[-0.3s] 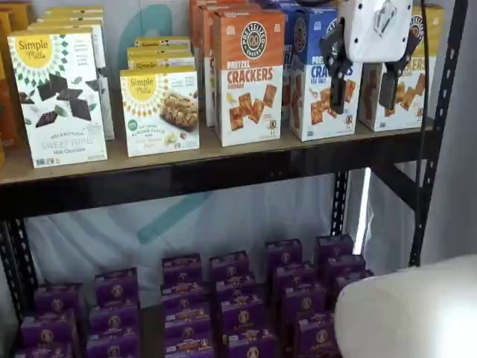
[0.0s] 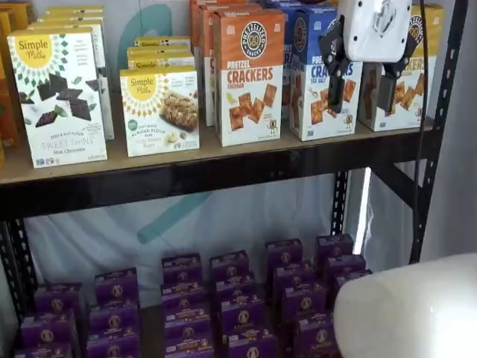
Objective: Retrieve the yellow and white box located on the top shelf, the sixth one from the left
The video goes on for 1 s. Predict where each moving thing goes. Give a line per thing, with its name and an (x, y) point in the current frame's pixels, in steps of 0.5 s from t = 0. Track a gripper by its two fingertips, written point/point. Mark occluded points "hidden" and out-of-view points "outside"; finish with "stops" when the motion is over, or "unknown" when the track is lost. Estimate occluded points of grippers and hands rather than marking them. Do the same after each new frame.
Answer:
white gripper with black fingers: (335, 112)/(385, 110) (348, 107)/(395, 100) (365, 82)/(409, 78)

